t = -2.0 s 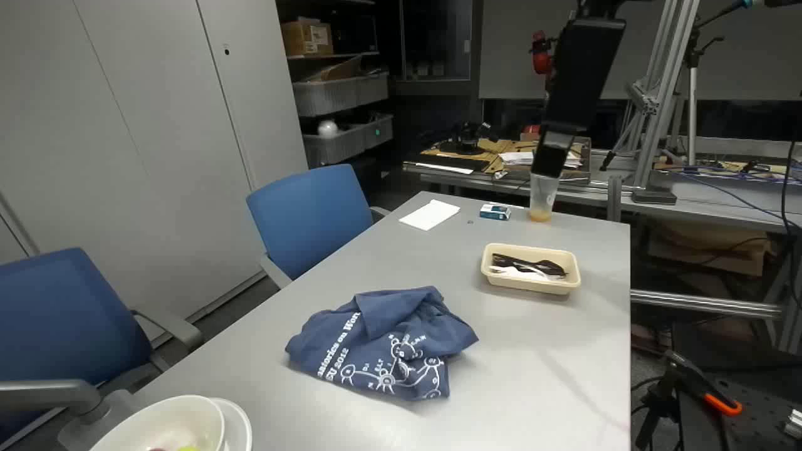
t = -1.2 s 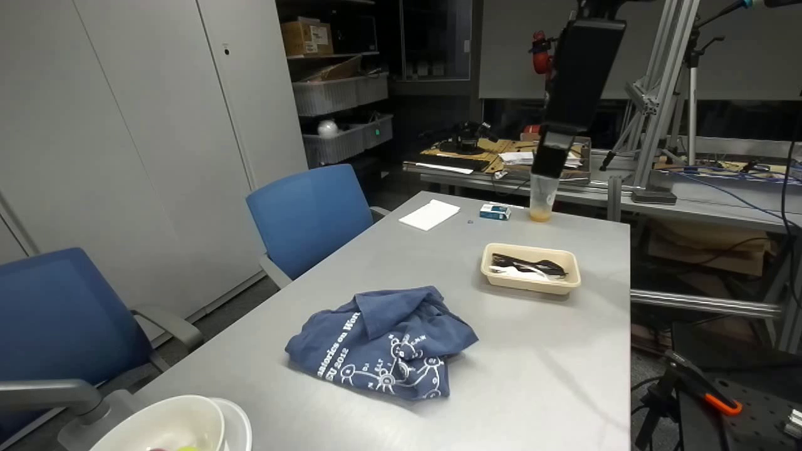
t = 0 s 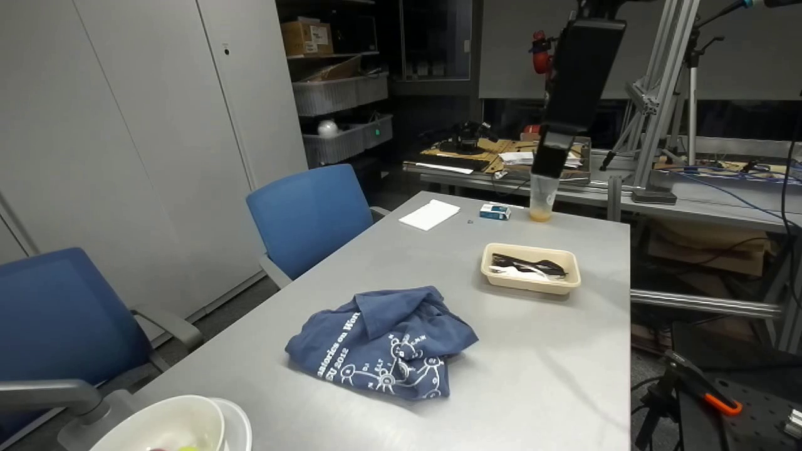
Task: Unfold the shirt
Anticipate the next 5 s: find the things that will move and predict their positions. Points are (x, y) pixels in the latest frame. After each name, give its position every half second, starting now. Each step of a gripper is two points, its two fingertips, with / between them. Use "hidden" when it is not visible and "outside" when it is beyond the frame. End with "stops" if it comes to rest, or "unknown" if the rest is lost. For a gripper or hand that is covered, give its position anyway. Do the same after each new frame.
gripper: (548, 133)/(543, 168) (542, 145)/(534, 177) (503, 170)/(484, 195) (470, 178)/(447, 203) (470, 182)/(447, 208) (452, 213)/(441, 241) (436, 234)/(431, 260) (435, 240)/(432, 268) (419, 256)/(420, 286) (404, 269)/(404, 300) (403, 278)/(401, 306)

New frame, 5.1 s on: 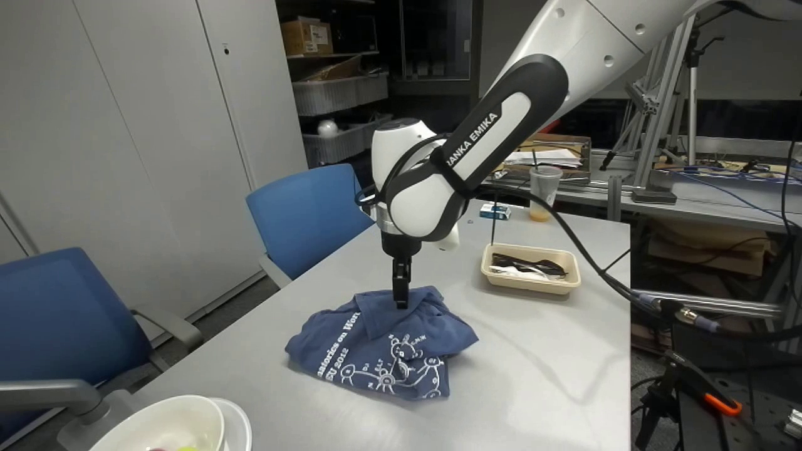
blue printed t-shirt: (383, 345) (383, 345) (373, 345) (362, 345) (346, 368) (333, 391) stops
gripper: (405, 281)/(403, 306) (402, 297)/(401, 306) (384, 295)/(384, 297) (327, 289)/(327, 291) (266, 382)/(267, 385) (282, 439)/outside (309, 383)/(324, 429) (322, 383)/(335, 428) (312, 420)/outside (329, 446)/outside (331, 448)/outside

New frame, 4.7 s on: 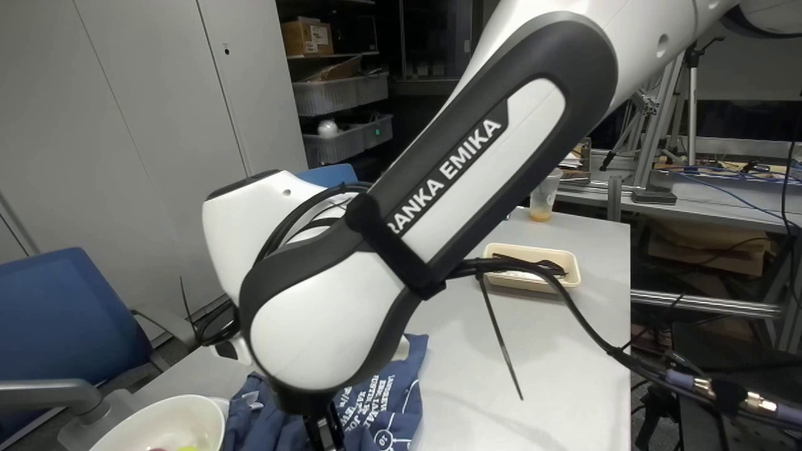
blue printed t-shirt: (333, 392) (335, 392) (350, 395) (388, 401) stops
gripper: (333, 447)/outside (336, 443)/(337, 446) (413, 436)/(414, 439) outside (557, 420)/outside (474, 383)/(498, 447) (406, 389)/outside (377, 403)/outside (387, 410)/outside (385, 414)/outside (375, 432)/(366, 447)

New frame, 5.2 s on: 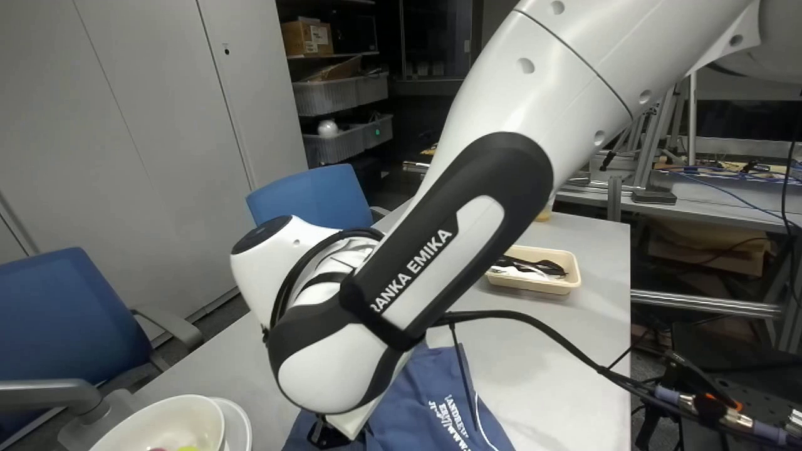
blue printed t-shirt: (393, 402) (390, 395) (398, 388) (406, 382) (410, 385) stops
gripper: (367, 434)/(365, 437) (360, 378)/(359, 380) (387, 301)/(386, 302) (470, 281)/(469, 283) (537, 288)/(531, 300) (554, 273)/(533, 308) (535, 287)/(500, 325) (475, 312)/(430, 344) (469, 317)/(424, 348) (473, 322)/(425, 350) (472, 373)/(419, 391)

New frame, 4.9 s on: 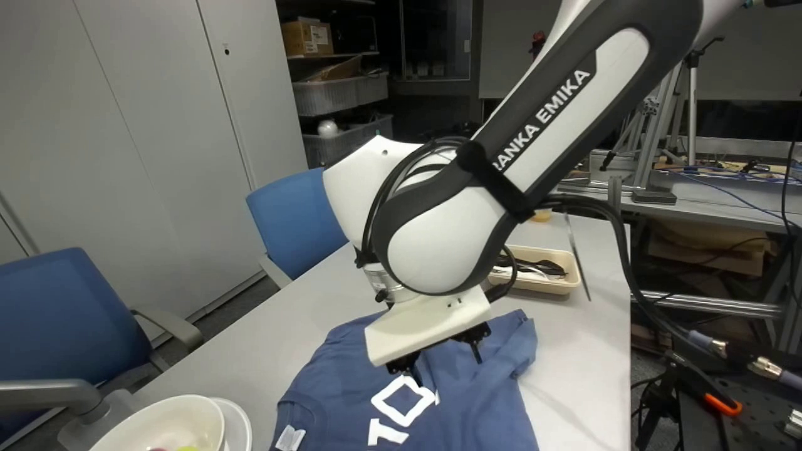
blue printed t-shirt: (411, 387) (411, 387) (411, 387) (411, 387) (410, 387) (412, 384) (420, 381) stops
gripper: (475, 358)/(422, 380) (460, 392)/(416, 402) (451, 404)/(429, 407) (458, 405)/(438, 407) (451, 411)/(448, 411) (454, 393)/(451, 393) (480, 363)/(477, 364) (490, 352)/(488, 353) (493, 348)/(490, 349) (495, 350)/(492, 351) (502, 359)/(492, 361)

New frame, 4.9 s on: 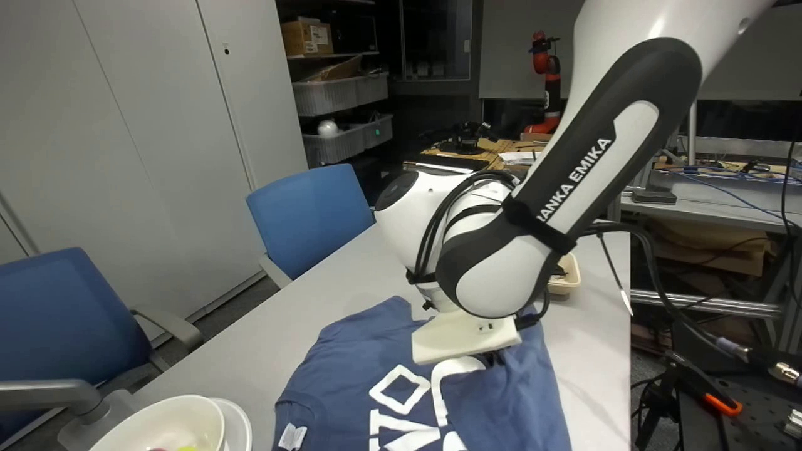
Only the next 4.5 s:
gripper: (500, 358)/(493, 360) (514, 354)/(478, 361) (515, 351)/(470, 360) (513, 352)/(473, 362) (517, 349)/(469, 362) (512, 348)/(464, 361) (503, 361)/(453, 376) (502, 378)/(462, 391) (487, 387)/(474, 391) (488, 382)/(486, 383)

